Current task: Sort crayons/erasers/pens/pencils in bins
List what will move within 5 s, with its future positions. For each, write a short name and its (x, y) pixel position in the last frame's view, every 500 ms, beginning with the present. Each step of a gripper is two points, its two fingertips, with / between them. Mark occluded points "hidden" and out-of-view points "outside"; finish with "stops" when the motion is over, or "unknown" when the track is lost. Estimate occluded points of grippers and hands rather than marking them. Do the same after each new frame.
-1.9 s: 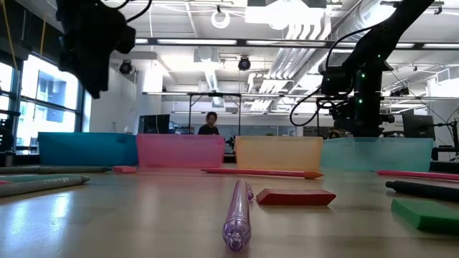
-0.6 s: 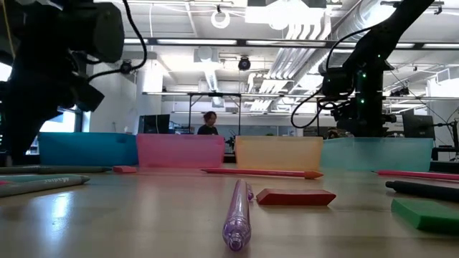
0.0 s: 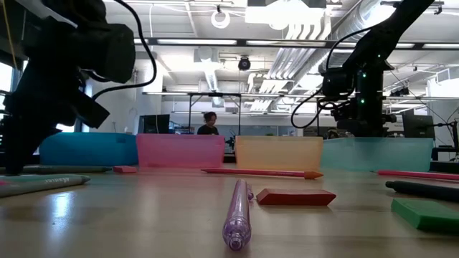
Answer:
gray pen: (19, 170) (17, 171) (44, 155) (101, 113) (123, 99) (125, 122) (125, 135) hidden hidden hidden hidden
robot's left gripper: outside (7, 157)/(7, 157) (37, 138)/(37, 138) (96, 98)/(96, 98) (116, 91)/(116, 91) (112, 119)/(113, 119) (119, 132)/(121, 132) (115, 132)/(123, 132) (140, 102)/(146, 100) (138, 81)/(144, 79) (137, 80)/(142, 79)
robot's right gripper: (366, 157)/(370, 156) (371, 158)/(375, 156) (366, 147)/(370, 146) (352, 126)/(357, 127) (327, 97)/(332, 99) (321, 85)/(325, 88) (310, 67)/(314, 71) (295, 62)/(299, 66) (305, 91)/(308, 94) (312, 121)/(310, 123) (315, 161)/(311, 159)

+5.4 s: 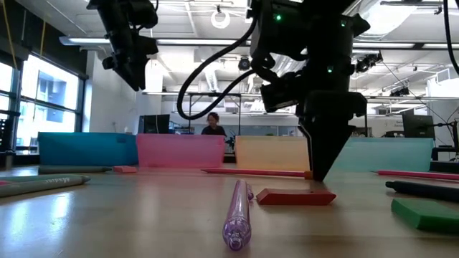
red pencil with orange cap: (263, 173) (258, 173) (249, 159) (219, 112) (206, 78) (202, 77) (201, 98) (203, 112) (204, 115) hidden hidden
robot's right gripper: (318, 181)/(316, 177) (315, 180)/(315, 180) (307, 163)/(307, 163) (260, 122)/(261, 122) (213, 78)/(213, 78) (204, 80)/(204, 80) (208, 109)/(208, 109) (210, 122)/(210, 122) (213, 126)/(213, 126) (211, 124)/(217, 129) (224, 103)/(231, 108)

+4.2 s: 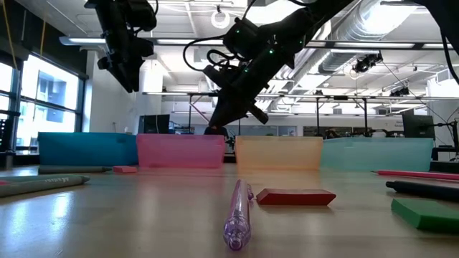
gray-green crayon: (75, 169) (75, 169) (75, 169) (75, 169) (75, 169) (75, 169) (75, 169) (75, 169) (72, 169) (77, 162) (95, 143)
robot's left gripper: (130, 82)/(135, 81) (130, 82)/(135, 81) (129, 82)/(135, 81) (132, 80)/(140, 74) (114, 84)/(123, 77) (83, 97)/(94, 90) (70, 130)/(84, 124) (68, 146)/(81, 141) (60, 160)/(69, 160) (60, 159)/(61, 159) (100, 113)/(101, 113)
robot's right gripper: (212, 125)/(213, 126) (211, 122)/(218, 128) (238, 88)/(244, 93) (268, 68)/(273, 72) (298, 59)/(302, 63) (311, 60)/(315, 64) stops

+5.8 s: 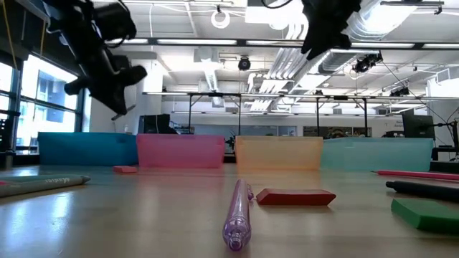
pink pencil with orange cap: (425, 175) (425, 175) (425, 175) (425, 175) (426, 175) (431, 175) (431, 171) (406, 153) (368, 129) (280, 77) (252, 47)
robot's left gripper: (122, 104)/(123, 104) (113, 128)/(114, 128) (109, 134)/(112, 134) (108, 135)/(116, 135) (117, 125)/(128, 123) (141, 101)/(151, 98) (146, 95)/(156, 91) (148, 95)/(158, 91) (150, 94)/(159, 90) (157, 91)/(164, 84) (181, 65)/(183, 53)
robot's right gripper: (304, 54)/(308, 60) (323, 79)/(328, 85) (389, 125)/(395, 129) (445, 149)/(454, 151) outside outside outside outside (387, 132)/(387, 133) (288, 84)/(288, 85) (253, 54)/(253, 55)

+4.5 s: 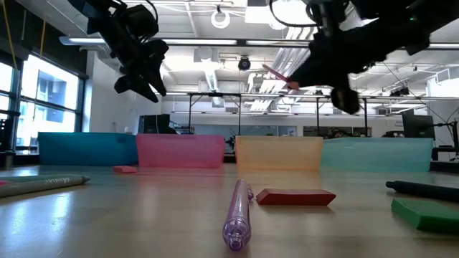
pink pencil with orange cap: (280, 77) (252, 47) (222, 45) (203, 50) (202, 54) (203, 58) (195, 89) (190, 121) (192, 139) (194, 145) hidden
robot's left gripper: (157, 91)/(164, 84) (181, 65)/(183, 53) (206, 32)/(207, 16) (208, 31)/(209, 15) (208, 25)/(208, 23) (208, 24)/(208, 24) (195, 59)/(195, 59) (196, 92)/(196, 91) (196, 108)/(197, 108) (188, 112)/(194, 108) (195, 89)/(201, 82)
robot's right gripper: (288, 84)/(288, 85) (253, 54)/(253, 55) (221, 54)/(221, 54) (204, 63)/(204, 63) (204, 64)/(204, 64) (204, 63)/(206, 68) (217, 63)/(222, 76) (226, 72)/(231, 83) (230, 75)/(235, 86) (236, 81)/(241, 92) (250, 77)/(256, 87)

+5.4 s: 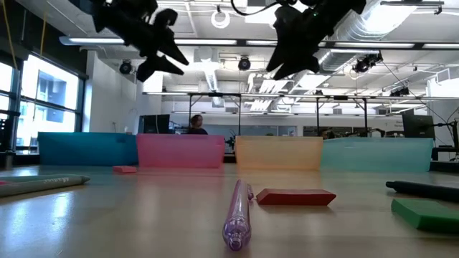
robot's left gripper: (184, 61)/(188, 53) (143, 65)/(148, 55) (104, 67)/(111, 57) (53, 84)/(58, 76) (6, 109)/(10, 100) outside outside outside outside outside outside
robot's right gripper: (269, 72)/(275, 80) (283, 83)/(290, 89) (298, 92)/(305, 96) (300, 92)/(306, 97) stops

